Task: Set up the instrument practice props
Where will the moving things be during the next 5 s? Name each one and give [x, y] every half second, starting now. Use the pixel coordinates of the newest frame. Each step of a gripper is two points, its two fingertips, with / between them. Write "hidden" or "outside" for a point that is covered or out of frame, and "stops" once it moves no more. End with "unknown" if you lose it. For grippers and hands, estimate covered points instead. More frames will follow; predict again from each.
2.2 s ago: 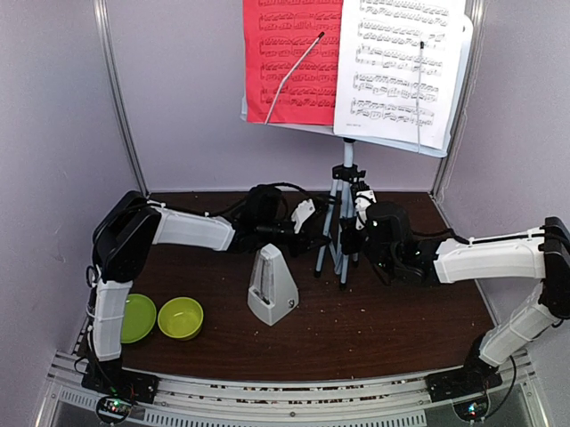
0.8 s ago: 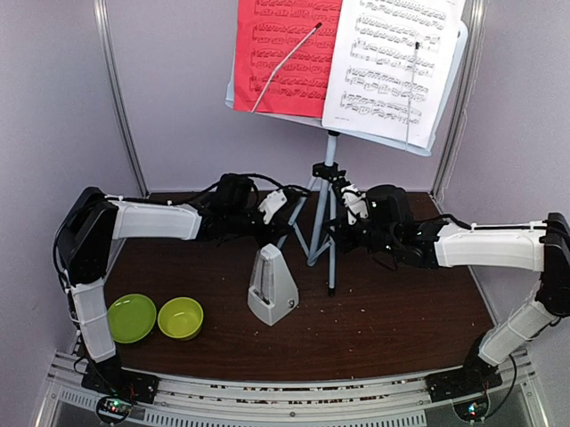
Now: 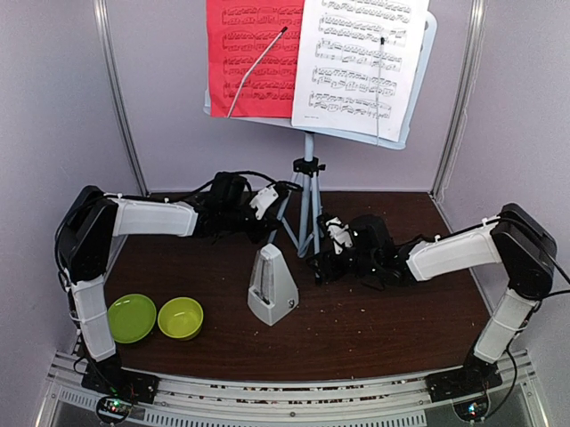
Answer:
light blue music stand: [312, 133] [308, 132] [309, 134] [307, 129] [306, 125] [305, 126] [303, 118] [306, 124] [307, 115] [311, 118] [312, 118]
robot's left gripper: [278, 221]/[280, 224] [276, 222]/[278, 225] [267, 232]/[269, 235] [265, 219]/[268, 222] [267, 216]/[269, 219] [260, 228]/[262, 231] [260, 210]/[262, 213] [255, 225]/[257, 227] [259, 211]/[262, 213] [254, 217]/[260, 224] [228, 199]/[245, 213]
robot's right gripper: [308, 260]/[324, 252] [313, 249]/[316, 247] [331, 260]/[335, 258] [324, 246]/[327, 245] [332, 242]/[336, 241] [340, 254]/[344, 252] [332, 235]/[336, 234] [345, 251]/[349, 250] [342, 235]/[346, 233] [345, 243]/[352, 241] [344, 247]/[368, 240]

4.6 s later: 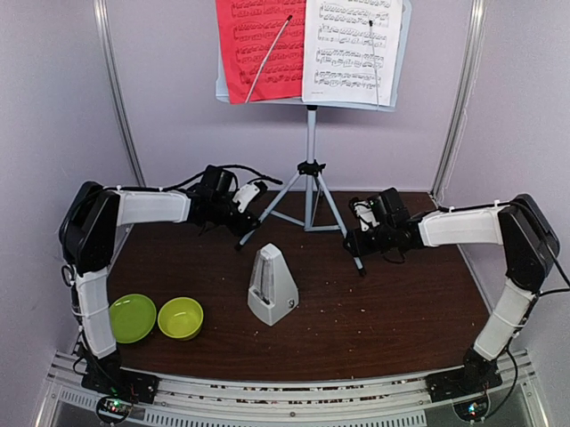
white metronome: [273, 286] [273, 286] [273, 286] [275, 286] [281, 286] [281, 286] [282, 287] [292, 296] stops
clear plastic metronome cover: [263, 278] [263, 278] [263, 278] [265, 278] [273, 278] [273, 278] [274, 279] [282, 288] stops
robot's left gripper: [250, 216]/[259, 226] [220, 203]/[239, 220] [220, 265]/[234, 282] [249, 287]/[259, 301] [243, 260]/[265, 285] [257, 257]/[283, 279] [275, 258]/[294, 273] [292, 269]/[303, 288] [286, 254]/[299, 275] [284, 261]/[293, 277] [284, 264]/[291, 277]
robot's right gripper: [345, 245]/[359, 241] [346, 252]/[369, 246] [325, 286]/[348, 278] [325, 293]/[347, 286] [331, 298]/[353, 292] [318, 298]/[340, 291] [304, 261]/[328, 256] [305, 252]/[330, 250] [294, 258]/[316, 260] [292, 260]/[311, 264] [293, 261]/[311, 262]

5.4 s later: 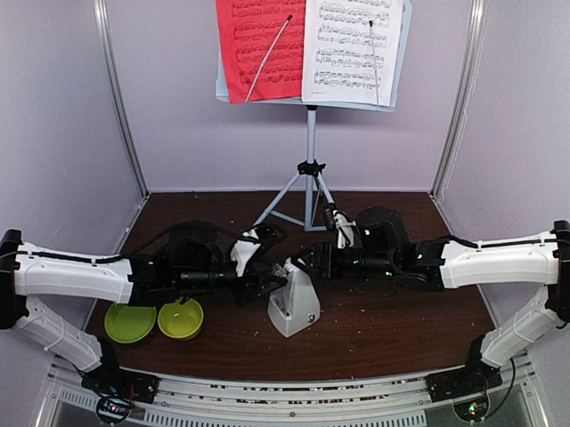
white metronome: [294, 298] [294, 298] [294, 298] [294, 298] [293, 298] [292, 297] [296, 292] [303, 286] [313, 282] stops
clear plastic metronome cover: [281, 290] [243, 271] [235, 270] [218, 277] [211, 279] stops
robot's left gripper: [278, 268]/[285, 281] [240, 245]/[249, 254] [238, 240]/[248, 245] [214, 253]/[235, 259] [228, 252]/[245, 258] [259, 288]/[270, 293] [265, 304]/[275, 307] [273, 296]/[283, 299] [287, 280]/[297, 283] stops
robot's right gripper: [295, 261]/[311, 262] [294, 260]/[313, 259] [296, 259]/[318, 257] [305, 254]/[329, 252] [325, 298]/[345, 295] [312, 312]/[322, 312] [312, 292]/[321, 293] [320, 278]/[338, 278] [313, 281]/[338, 274] [315, 263]/[341, 260] [318, 267]/[334, 264]

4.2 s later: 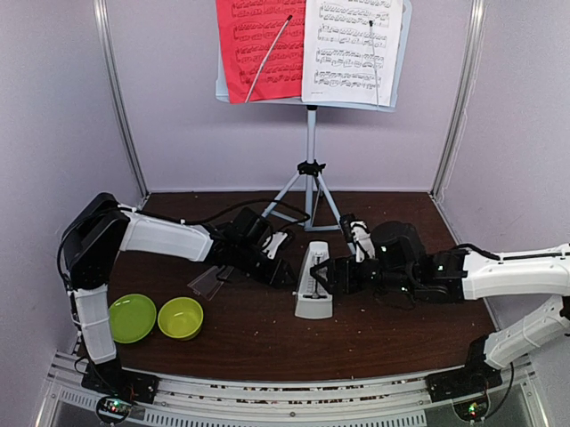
robot's left gripper: [287, 281]/[296, 284] [285, 281]/[295, 284] [285, 281]/[294, 284] [284, 280]/[294, 283] [275, 263]/[289, 269] [271, 256]/[287, 263] [269, 255]/[285, 262] [260, 252]/[276, 259] [258, 251]/[275, 258] [240, 239]/[257, 244] [217, 224]/[234, 227]
robot's right gripper: [312, 271]/[338, 266] [315, 268]/[338, 264] [321, 266]/[333, 264] [323, 270]/[340, 266] [320, 271]/[345, 267] [312, 272]/[341, 267] [297, 272]/[334, 263] [299, 274]/[339, 262] [323, 271]/[364, 262] [362, 276]/[399, 273] [394, 235]/[428, 244]

